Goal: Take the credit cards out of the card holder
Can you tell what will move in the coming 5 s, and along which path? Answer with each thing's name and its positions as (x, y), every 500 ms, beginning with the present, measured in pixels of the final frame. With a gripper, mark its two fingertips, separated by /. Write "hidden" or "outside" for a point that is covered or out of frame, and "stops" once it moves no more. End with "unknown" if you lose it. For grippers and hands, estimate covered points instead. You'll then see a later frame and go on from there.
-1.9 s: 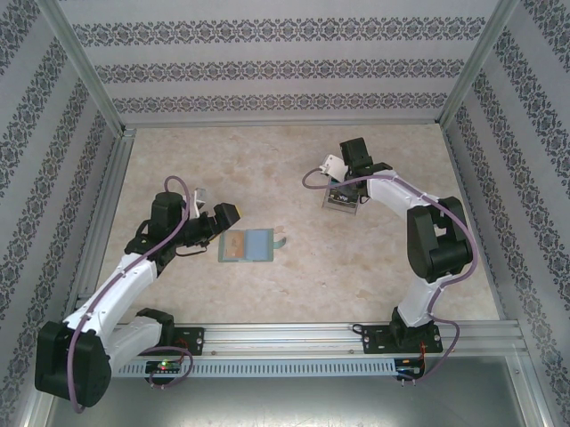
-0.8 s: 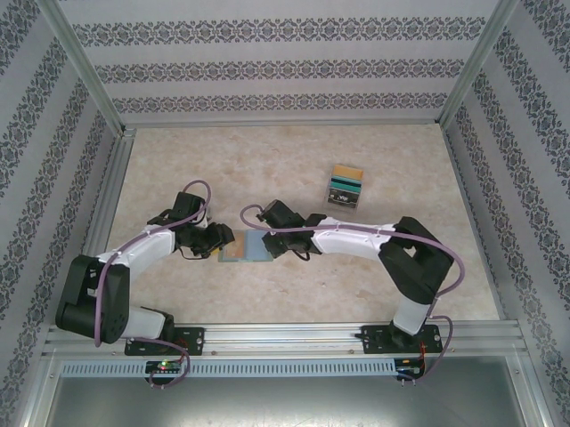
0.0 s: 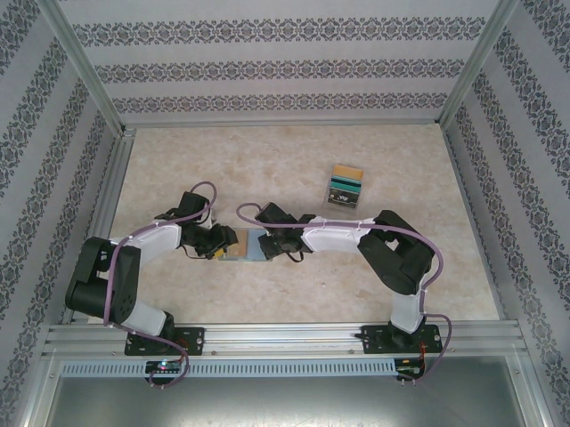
orange credit card: (236, 244) (240, 240) (238, 241) (238, 241) (239, 240) (240, 240) (252, 239) (254, 239) (256, 241) (256, 241) (249, 240)
robot's left gripper: (227, 250)/(237, 243) (234, 244)/(243, 236) (236, 240)/(245, 234) (232, 240)/(241, 234) (227, 238)/(237, 232) (239, 237)/(246, 231) (249, 236)/(255, 231) (241, 238)/(248, 233) (240, 240)/(246, 235) (243, 243)/(248, 239) (247, 241)/(248, 240)

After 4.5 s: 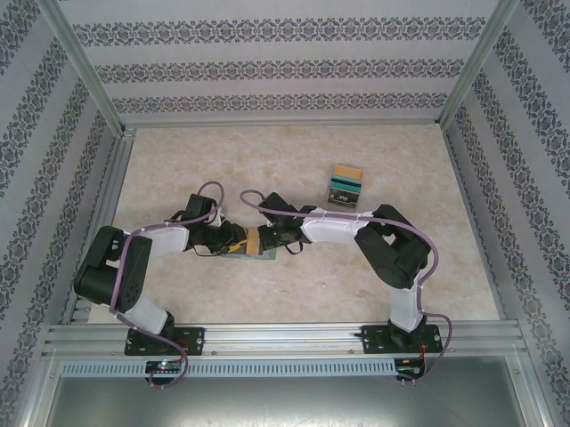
orange credit card: (256, 241) (249, 240) (242, 240) (231, 239) (241, 218) (254, 198) (255, 199) (253, 196) (277, 195) (310, 184) (330, 168)
robot's left gripper: (243, 243)/(248, 239) (247, 241)/(248, 240) (239, 236)/(239, 236) (225, 235)/(225, 235) (234, 216)/(235, 216) (244, 198)/(244, 198) (245, 198)/(245, 198) (244, 199)/(244, 198) (236, 210)/(247, 195) (230, 213)/(245, 199) (229, 215)/(245, 203)
robot's right gripper: (263, 236)/(265, 236) (262, 237)/(263, 236) (262, 237)/(263, 236) (262, 237)/(264, 236) (270, 209)/(276, 210) (265, 200)/(269, 202) (261, 195)/(264, 197) (261, 189)/(261, 189) (276, 190)/(276, 190) (318, 185)/(318, 185) (342, 172)/(343, 171)

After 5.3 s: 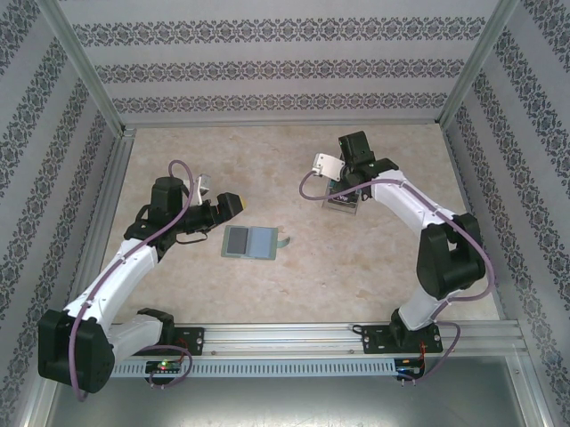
robot's left gripper: (227, 216)/(245, 205) (226, 217)/(244, 207) (225, 217)/(244, 207) (225, 218)/(244, 207) (225, 219)/(244, 208) (225, 219)/(244, 208) (222, 225)/(243, 213) (224, 237)/(239, 228) (225, 241)/(240, 232) stops
robot's right gripper: (342, 171)/(342, 170) (347, 168)/(347, 167) (348, 173)/(348, 172) (345, 172)/(346, 171) (348, 172)/(352, 163) (352, 163)/(357, 154) (343, 152)/(352, 146) (287, 216)/(293, 212) (273, 240)/(279, 238) stops

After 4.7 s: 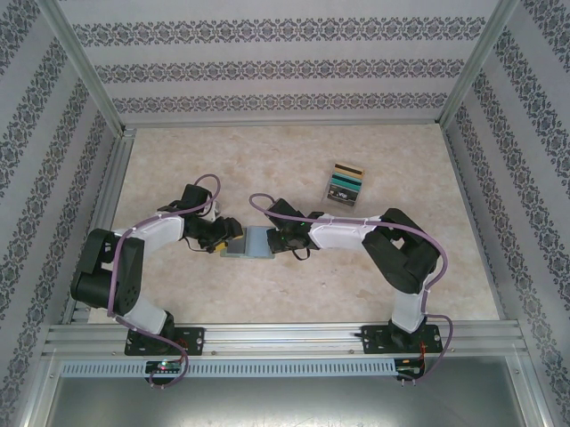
black VIP credit card: (236, 241) (237, 240) (238, 239) (239, 238) (246, 238) (252, 238) (259, 238) (259, 238) (256, 239) stops
robot's left gripper: (229, 244)/(243, 235) (225, 244)/(239, 235) (231, 245)/(243, 236) (236, 238)/(248, 230) (246, 236)/(257, 227) (252, 239)/(262, 231) (247, 235)/(257, 228) (243, 238)/(249, 234) (246, 243)/(250, 239) stops

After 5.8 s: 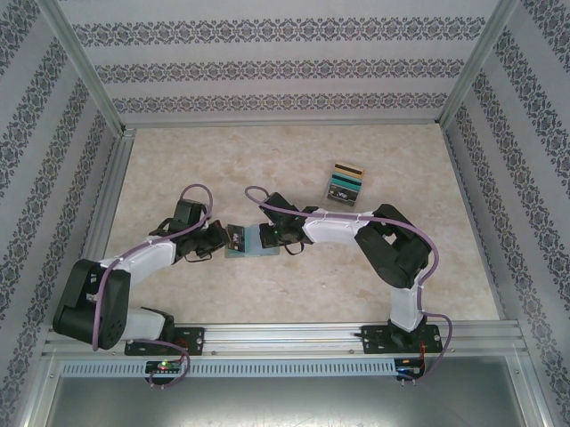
black VIP credit card: (236, 238) (237, 230) (249, 213) (252, 210) (254, 207) (260, 203) (283, 202) (306, 201) (323, 199) (332, 195) (338, 193)
robot's left gripper: (229, 238)/(229, 238) (230, 230)/(230, 230) (241, 213)/(241, 213) (246, 206)/(246, 206) (246, 205)/(246, 205) (247, 205)/(247, 205) (242, 212)/(249, 202) (236, 218)/(249, 201) (233, 219)/(249, 205) stops
robot's right gripper: (263, 235)/(265, 235) (268, 219)/(276, 219) (263, 209)/(269, 211) (259, 201)/(263, 203) (260, 201)/(264, 204) (261, 199)/(263, 201) (271, 198)/(272, 199) (308, 190)/(308, 190) (335, 190)/(335, 189) (344, 183)/(344, 183) (340, 185)/(340, 184)

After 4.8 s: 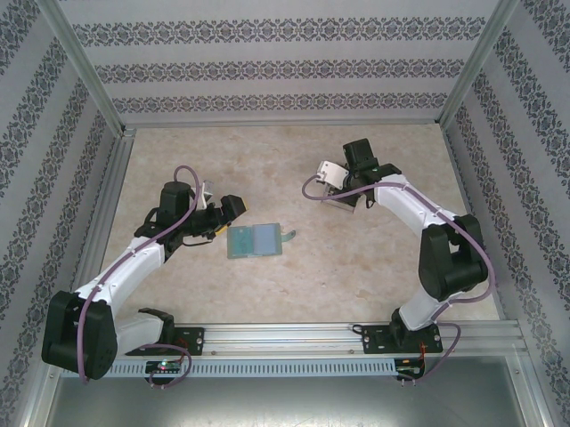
robot's left gripper: (231, 222)/(247, 207) (231, 222)/(248, 208) (231, 222)/(247, 208) (230, 221)/(246, 207) (230, 221)/(246, 207) (224, 227)/(240, 212) (225, 236)/(234, 228) (228, 242)/(237, 234) stops
robot's right gripper: (341, 184)/(342, 183) (341, 186)/(341, 185) (342, 190)/(342, 190) (343, 190)/(344, 188) (348, 184)/(350, 180) (337, 178)/(342, 174) (280, 207)/(284, 205) (272, 232)/(275, 231) stops

